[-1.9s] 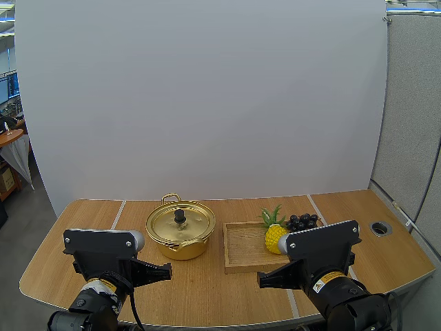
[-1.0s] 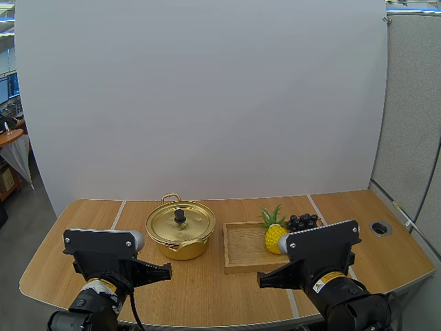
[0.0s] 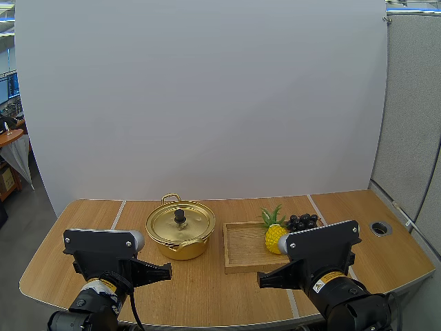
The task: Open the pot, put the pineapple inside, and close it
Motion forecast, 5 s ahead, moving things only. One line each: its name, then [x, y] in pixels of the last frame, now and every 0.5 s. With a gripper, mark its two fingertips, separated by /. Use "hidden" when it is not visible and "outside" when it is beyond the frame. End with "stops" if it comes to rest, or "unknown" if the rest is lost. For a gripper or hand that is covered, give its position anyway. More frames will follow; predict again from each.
gold pot lid with black knob: [181, 222] [181, 222] [181, 222] [181, 222] [181, 222] [181, 222] [181, 222] [181, 222] [180, 222] [179, 215] [178, 165]
left gripper: [126, 243]/[132, 243] [105, 198]/[111, 198] [98, 176]/[105, 177] [110, 178]/[116, 179] [129, 186]/[135, 187] [148, 194]/[162, 197] [165, 198]/[180, 202] [172, 208]/[185, 211] [176, 216]/[187, 219] [176, 210]/[184, 212] [174, 159]/[182, 162]
right gripper: [295, 243]/[300, 243] [300, 204]/[306, 202] [306, 181]/[312, 180] [298, 190]/[305, 189] [280, 211]/[287, 211] [275, 216]/[285, 216] stops

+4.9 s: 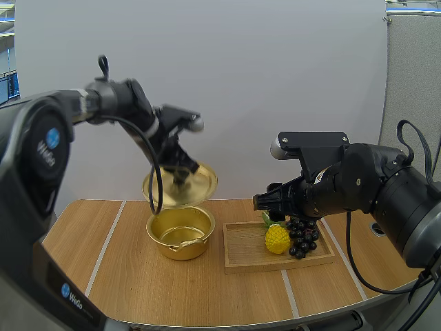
gold pot lid with black knob: [180, 185] [172, 86] [165, 6] [162, 1] stops
left gripper: [176, 179]/[184, 182] [165, 80]/[174, 82] [157, 0]/[165, 2] outside outside outside outside outside outside outside outside
right gripper: [274, 217]/[287, 217] [274, 217]/[287, 217] [273, 216]/[287, 216] [271, 214]/[288, 214] [262, 217]/[288, 217] [258, 214]/[290, 214] [260, 222]/[291, 221] [260, 229]/[291, 228] [260, 236]/[291, 236] [261, 236]/[290, 235] [263, 233]/[287, 232]

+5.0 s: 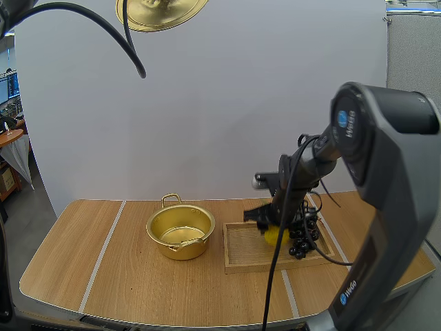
yellow toy pineapple: [275, 227] [229, 202] [189, 187] [181, 208] [182, 216] [182, 224] [183, 229] stops
right gripper: [263, 233]/[287, 232] [219, 214]/[243, 208] [182, 204]/[205, 193] [173, 223]/[196, 213] [174, 230]/[197, 219] [175, 237]/[197, 226] [174, 241]/[199, 229] [173, 228]/[200, 215] [184, 196]/[208, 190] [210, 170]/[230, 173] [257, 185]/[280, 198]

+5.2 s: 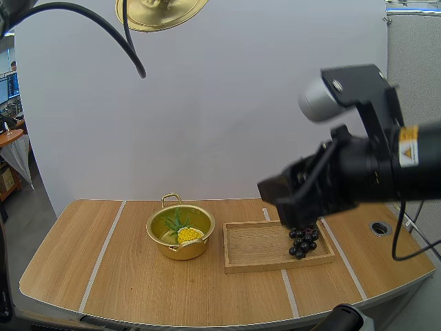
gold pot lid with black knob: [162, 1] [162, 1] [162, 1] [162, 1] [173, 15] [178, 82] [181, 174] [181, 203] [181, 208] [181, 216] [181, 218]
left gripper: outside outside outside outside [170, 11]/[181, 14] [172, 73]/[183, 76] [177, 167]/[186, 170] [176, 198]/[185, 200] [176, 203]/[185, 206] [176, 210]/[185, 213] [176, 213]/[188, 217]
right gripper: [262, 190]/[285, 210] [273, 230]/[294, 237] [281, 244]/[299, 245] stops

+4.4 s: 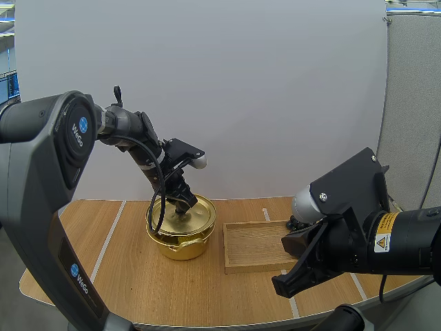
left gripper: [176, 209]/[185, 212] [176, 212]/[188, 216] [175, 215]/[191, 221] [175, 214]/[193, 221] [173, 179]/[191, 185] [161, 129]/[183, 130] [136, 100]/[166, 95] [123, 130]/[158, 134] [105, 159]/[146, 170] [77, 153]/[121, 153] [76, 183]/[114, 173]
right gripper: [283, 243]/[300, 244] [283, 243]/[300, 244] [283, 243]/[300, 244] [283, 243]/[300, 244] [283, 243]/[300, 244] [284, 242]/[301, 244] [292, 238]/[307, 239] [300, 233]/[314, 234] [306, 202]/[320, 202] [314, 164]/[327, 162] [298, 201]/[310, 199]

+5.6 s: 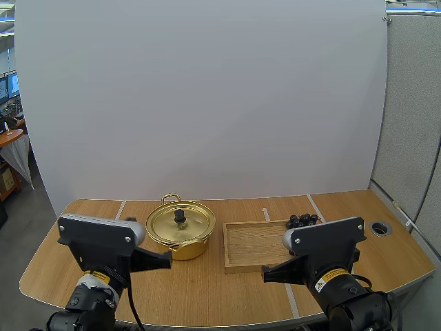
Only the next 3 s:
left gripper: [101, 220]/[134, 219] [116, 241]/[147, 246] [112, 241]/[141, 242] stops

